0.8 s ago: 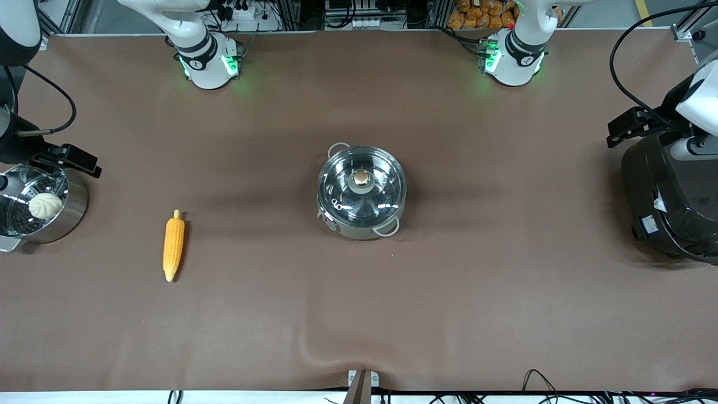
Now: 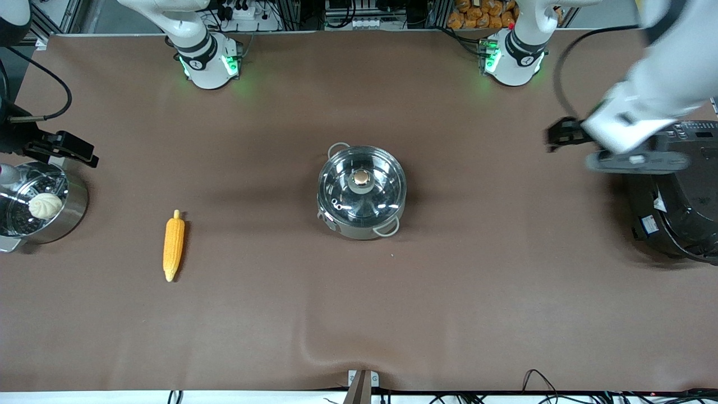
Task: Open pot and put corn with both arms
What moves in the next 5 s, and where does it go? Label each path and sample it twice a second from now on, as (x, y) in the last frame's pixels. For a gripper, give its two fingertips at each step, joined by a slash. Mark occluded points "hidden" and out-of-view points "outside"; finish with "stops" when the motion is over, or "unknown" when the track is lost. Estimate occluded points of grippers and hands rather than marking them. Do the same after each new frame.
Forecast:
yellow corn cob: (173, 246) (173, 246) (173, 246) (173, 246) (173, 246) (174, 245) (175, 246) (179, 242) (231, 211) (307, 187) (342, 183)
glass pot lid with knob: (361, 185) (361, 185) (361, 185) (361, 185) (361, 185) (362, 185) (377, 184) (434, 187) (502, 198) (518, 206) (520, 208)
robot's left gripper: (553, 149)/(599, 151) (423, 165)/(463, 158) (358, 181)/(391, 167) (352, 184)/(383, 171) (349, 185)/(378, 172) (353, 183)/(369, 176) (357, 184)/(373, 176) (424, 181)/(443, 172) (508, 192)/(528, 187) (510, 206)/(529, 202) (521, 210)/(537, 205)
robot's right gripper: (50, 159)/(95, 163) (62, 182)/(105, 184) (112, 236)/(146, 237) (147, 254)/(177, 253) (155, 254)/(184, 252) (163, 248)/(190, 246) (173, 241)/(186, 240) (175, 243)/(186, 243) (236, 215)/(238, 215) (319, 178)/(321, 178) (358, 174)/(360, 174)

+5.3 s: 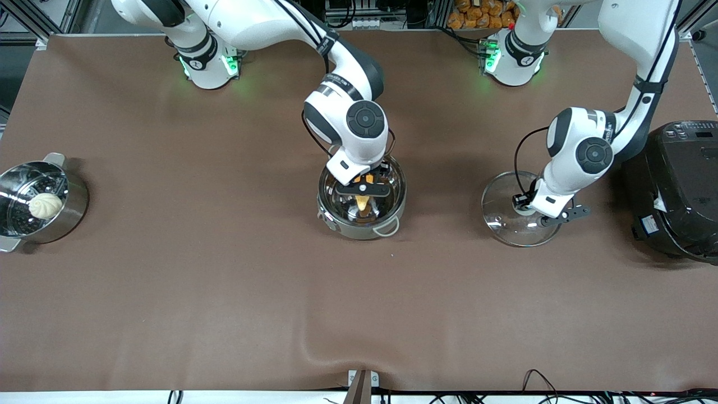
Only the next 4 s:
robot's left gripper: (519, 207)/(534, 202) (515, 206)/(531, 201) (518, 213)/(549, 205) (548, 204)/(588, 197) (575, 186)/(621, 180) (591, 161)/(639, 158) (595, 154)/(642, 150) stops
robot's right gripper: (362, 176)/(364, 176) (358, 182)/(381, 183) (352, 185)/(384, 187) (269, 194)/(305, 205) (94, 180)/(137, 184) (10, 165)/(57, 163) (5, 157)/(54, 157) (11, 159)/(59, 158) (16, 159)/(64, 158)

